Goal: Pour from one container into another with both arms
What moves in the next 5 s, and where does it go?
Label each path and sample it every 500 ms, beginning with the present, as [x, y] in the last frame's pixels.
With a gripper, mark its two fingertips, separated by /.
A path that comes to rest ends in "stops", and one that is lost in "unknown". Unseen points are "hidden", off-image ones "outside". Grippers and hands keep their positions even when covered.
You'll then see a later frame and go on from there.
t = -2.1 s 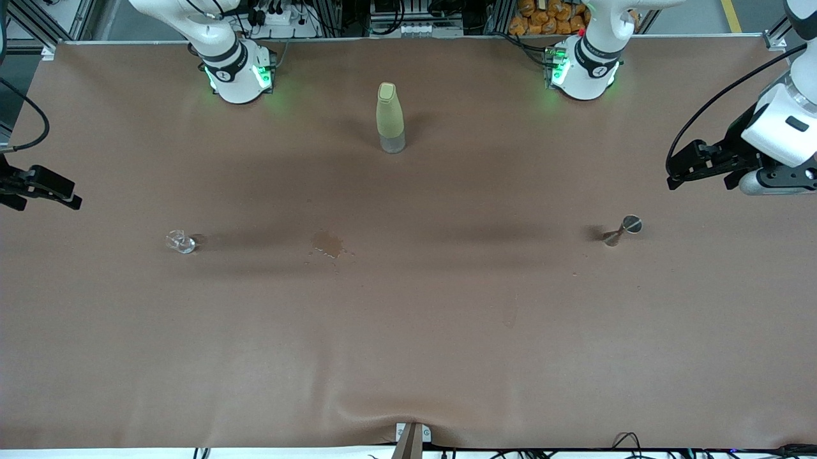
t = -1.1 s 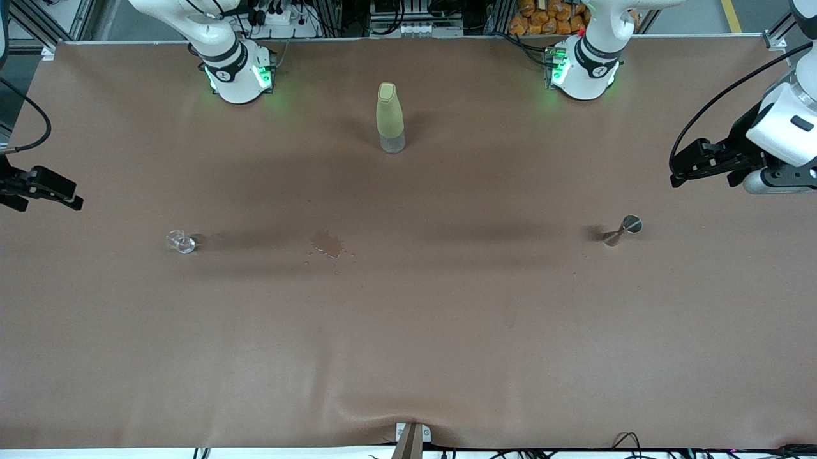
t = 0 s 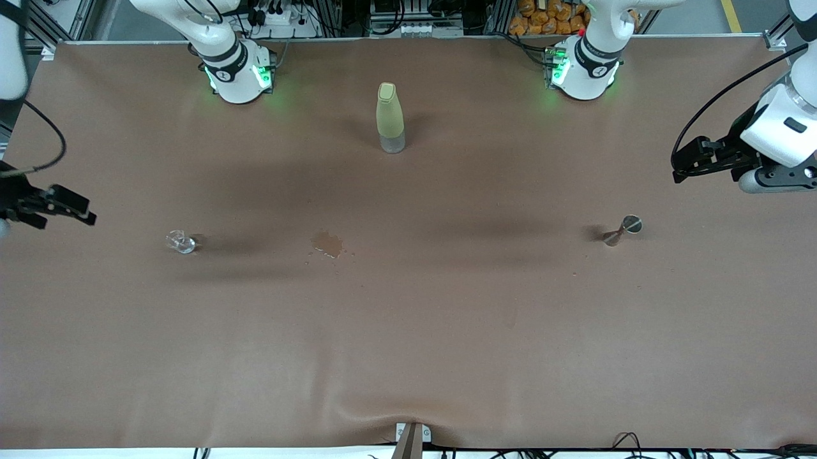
robot's left gripper: [677, 179]/[731, 177] [676, 177]/[729, 175] [676, 177]/[729, 175] [682, 174]/[737, 178] [717, 167]/[766, 188] [727, 178]/[757, 209] [700, 196]/[716, 231] [668, 206]/[672, 242] [655, 213]/[657, 248] [639, 218]/[643, 252] [626, 218]/[629, 251]
robot's right gripper: [48, 227]/[94, 223] [94, 239]/[136, 235] [107, 238]/[149, 231] [107, 231]/[147, 223] [118, 231]/[154, 217] [107, 237]/[128, 213] [130, 237]/[139, 204] [132, 245]/[140, 212] [142, 252]/[150, 219] [159, 263]/[168, 231] [171, 260]/[179, 228]

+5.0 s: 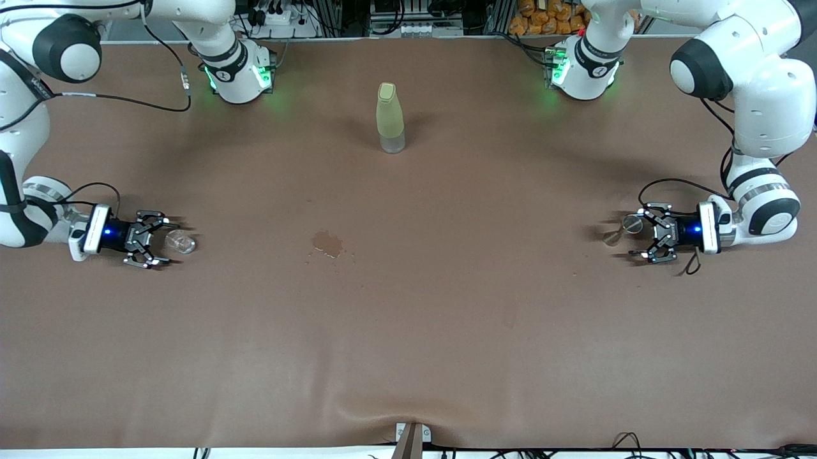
small clear glass cup: [181, 241] [181, 241] [181, 241] [181, 241] [182, 243] [186, 254] [172, 261] [162, 261] [163, 263] [181, 264] [204, 252]
metal jigger: [623, 231] [623, 231] [623, 231] [623, 231] [623, 232] [624, 237] [634, 241] [627, 246] [597, 256] [541, 270] [482, 278]
robot's left gripper: [627, 218]/[630, 251] [615, 223]/[617, 252] [616, 225]/[618, 251] [616, 225]/[618, 251] [615, 225]/[616, 248] [613, 230]/[614, 243] [616, 237]/[617, 240] [623, 239]/[623, 243] [579, 252]/[579, 256] [522, 270]/[522, 274] [462, 280]/[463, 284]
robot's right gripper: [170, 260]/[178, 228] [180, 262]/[188, 231] [181, 257]/[187, 231] [182, 254]/[187, 232] [183, 251]/[187, 234] [189, 264]/[194, 246] [178, 271]/[181, 251] [158, 272]/[162, 251] [172, 274]/[175, 251] [186, 279]/[189, 256] [214, 266]/[218, 243]

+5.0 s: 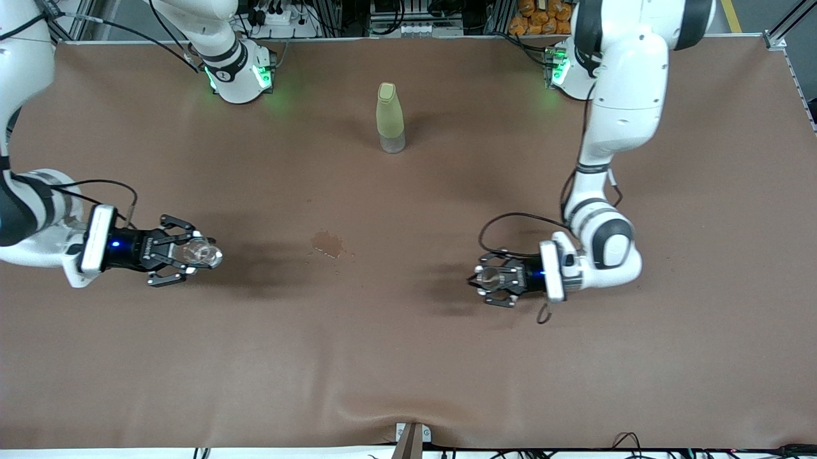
small clear glass cup: [200, 252] [267, 243] [296, 242] [323, 235] [350, 227] [355, 224] [357, 223] stops
metal jigger: [485, 278] [433, 272] [396, 266] [381, 262] [367, 258] stops
robot's left gripper: [467, 280]/[467, 284] [415, 276]/[416, 280] [374, 270]/[375, 274] [359, 271]/[359, 275] [345, 263]/[346, 267] stops
robot's right gripper: [212, 266]/[215, 243] [278, 257]/[282, 235] [307, 256]/[312, 233] [349, 247]/[356, 224] [364, 239]/[370, 217] [363, 238]/[368, 218] [365, 234]/[369, 217] stops

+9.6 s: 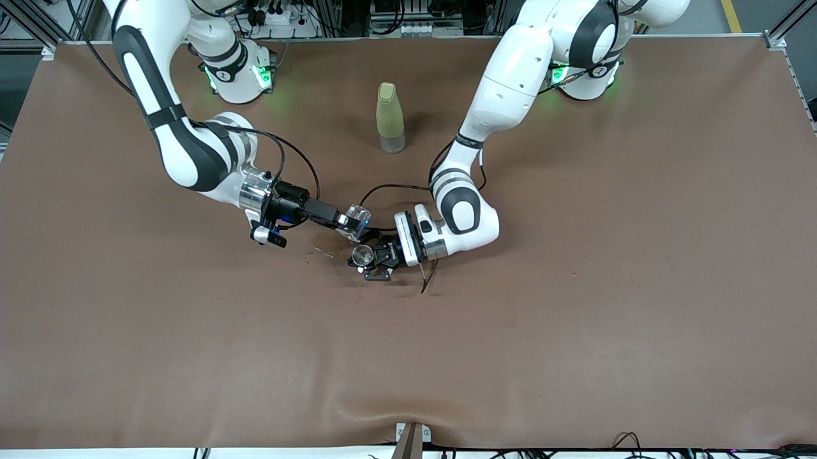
small clear glass cup: [355, 222] [357, 222] [357, 222] [338, 226] [274, 236] [180, 237] [157, 247] [155, 255] [163, 259] [168, 258] [172, 254]
metal jigger: [364, 256] [365, 257] [365, 258] [367, 260] [376, 267] [417, 277] [495, 272] [576, 259] [613, 246] [622, 238] [622, 238]
robot's left gripper: [345, 262]/[345, 266] [345, 263]/[346, 267] [345, 263]/[346, 266] [345, 262]/[345, 266] [357, 273]/[358, 276] [397, 281]/[397, 285] [474, 273]/[475, 277] [562, 259]/[563, 263] [595, 243]/[596, 247] [604, 240]/[605, 244] [606, 240]/[607, 243]
robot's right gripper: [365, 231]/[363, 227] [367, 231]/[365, 228] [370, 229]/[366, 227] [366, 232]/[362, 230] [288, 245]/[285, 237] [189, 249]/[189, 232] [167, 260]/[172, 239] [159, 269]/[166, 249] [177, 269]/[183, 251] [176, 270]/[181, 253] [181, 265]/[185, 248]

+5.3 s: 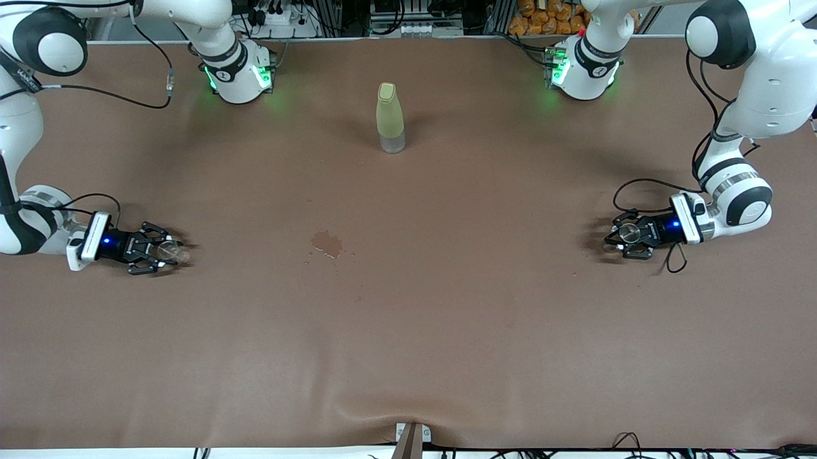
robot's left gripper: [604, 240]/[605, 243] [603, 228]/[611, 254] [618, 224]/[629, 257] [673, 236]/[682, 272] [712, 242]/[722, 278] [669, 250]/[699, 265] [643, 245]/[689, 242] [675, 236]/[724, 232] [677, 226]/[725, 223] [679, 225]/[727, 220] [690, 226]/[738, 219]
robot's right gripper: [176, 262]/[181, 245] [179, 261]/[184, 245] [168, 271]/[176, 244] [128, 279]/[138, 243] [98, 275]/[103, 235] [54, 257]/[66, 216] [60, 233]/[81, 205] [3, 190]/[49, 179] outside/[33, 135] [3, 154]/[50, 158] [2, 150]/[52, 154]

